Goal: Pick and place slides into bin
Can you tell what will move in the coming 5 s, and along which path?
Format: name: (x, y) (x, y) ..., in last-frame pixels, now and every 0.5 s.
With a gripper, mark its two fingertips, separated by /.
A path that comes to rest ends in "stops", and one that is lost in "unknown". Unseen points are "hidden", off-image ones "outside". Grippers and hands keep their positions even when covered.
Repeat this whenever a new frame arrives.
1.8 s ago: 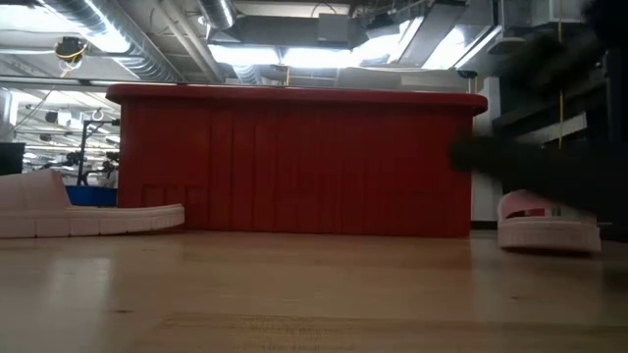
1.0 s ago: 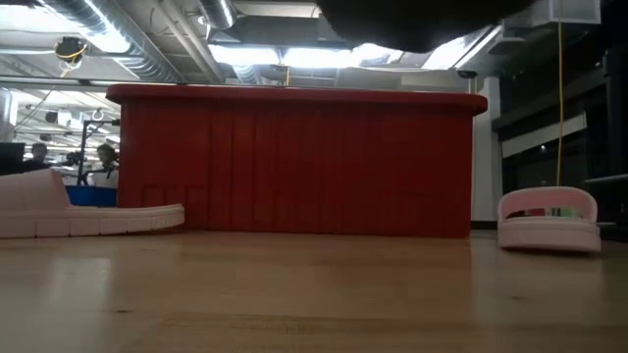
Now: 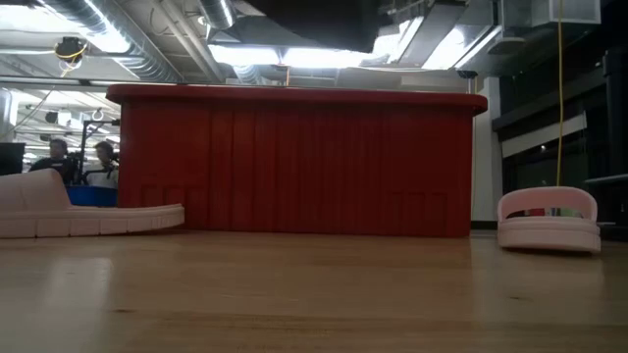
black slide sandal: (316, 5) (308, 3) (302, 3) (302, 6) (301, 9) (301, 9) (301, 9) (303, 8) (306, 6) (309, 4) (316, 14)

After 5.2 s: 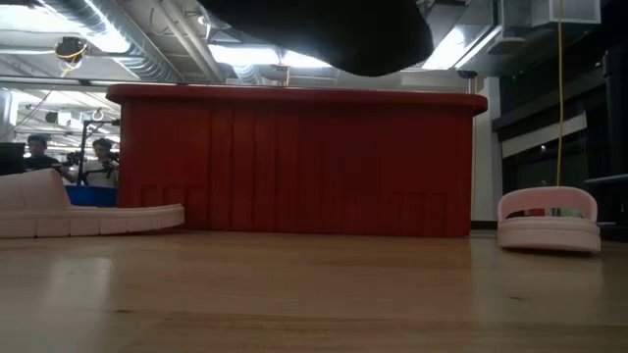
black slide sandal: (319, 20) (320, 24) (322, 29) (318, 36) (309, 47) (302, 61) (295, 69) (286, 85) hidden hidden hidden
left gripper: outside outside (280, 14)/(270, 22) (287, 25)/(278, 32) (289, 39)/(283, 46) (288, 54)/(285, 60) (284, 63)/(282, 68) (278, 81)/(277, 85) (267, 111)/(267, 115) (249, 139)/(252, 142) (241, 152)/(245, 154)
right gripper: outside outside outside outside outside (355, 50)/(395, 32) (352, 49)/(394, 32) (351, 47)/(393, 31) (354, 49)/(396, 33) (356, 56)/(395, 41) (353, 64)/(391, 50)

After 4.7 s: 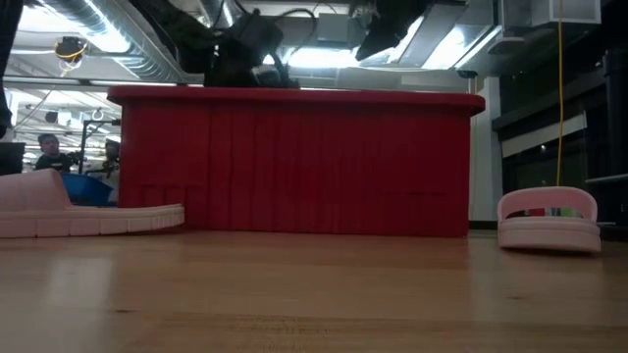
left gripper: (241, 149)/(245, 151) (241, 153)/(245, 155) (239, 151)/(244, 153) (234, 139)/(242, 141) (236, 141)/(244, 143) (237, 143)/(245, 145) (232, 145)/(244, 147) (228, 146)/(242, 148) (225, 148)/(242, 150) stops
right gripper: (356, 60)/(394, 46) (351, 67)/(389, 53) (348, 70)/(387, 56) (348, 70)/(387, 56) (348, 70)/(387, 56) (348, 70)/(387, 56) (349, 70)/(387, 56) (349, 70)/(387, 57) (351, 72)/(388, 58) stops

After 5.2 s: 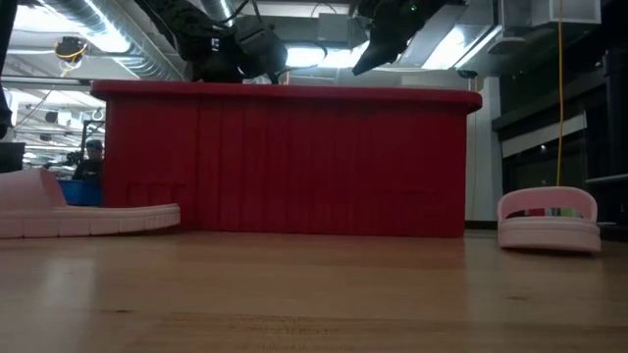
left gripper: (223, 149)/(244, 151) (225, 128)/(248, 128) (227, 107)/(252, 105) (230, 85)/(255, 81) (205, 65)/(248, 65) (179, 42)/(239, 51) (155, 15)/(224, 42) (132, 11)/(204, 36) (71, 29)/(148, 57) (0, 10)/(71, 54) outside
right gripper: (354, 75)/(391, 62) (356, 70)/(393, 58) (357, 66)/(395, 55) (358, 62)/(396, 51) (363, 45)/(405, 32) (365, 27)/(411, 13) (363, 12)/(407, 4) (362, 29)/(404, 18) (363, 29)/(404, 17) (362, 26)/(403, 15) (359, 15)/(397, 5)

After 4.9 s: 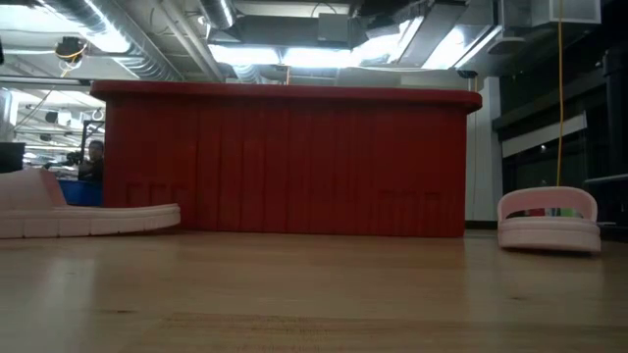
pink slide sandal: (71, 209) (71, 209) (71, 209) (71, 209) (71, 209) (71, 209) (71, 209) (71, 209) (70, 209) (69, 208) (76, 191)
left gripper: outside outside (29, 93)/(76, 119) (29, 109)/(72, 129) (29, 125)/(69, 140) (28, 140)/(66, 150) (24, 154)/(63, 165) (36, 159)/(72, 170) (27, 176)/(63, 183) (10, 183)/(42, 181) (22, 171)/(50, 169)
right gripper: (359, 16)/(397, 6) (356, 11)/(394, 2) (356, 12)/(394, 3) (356, 11)/(394, 3) (356, 11)/(394, 3) (355, 11)/(394, 3) (355, 11)/(394, 3) (355, 11)/(394, 3) (358, 27)/(394, 24) stops

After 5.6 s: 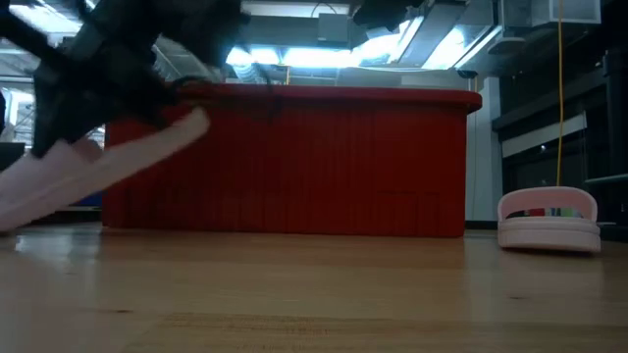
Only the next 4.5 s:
pink slide sandal: (84, 172) (144, 101) (204, 31) (276, 14) (307, 6) (313, 3) (313, 2) (312, 4) (319, 19) (330, 18)

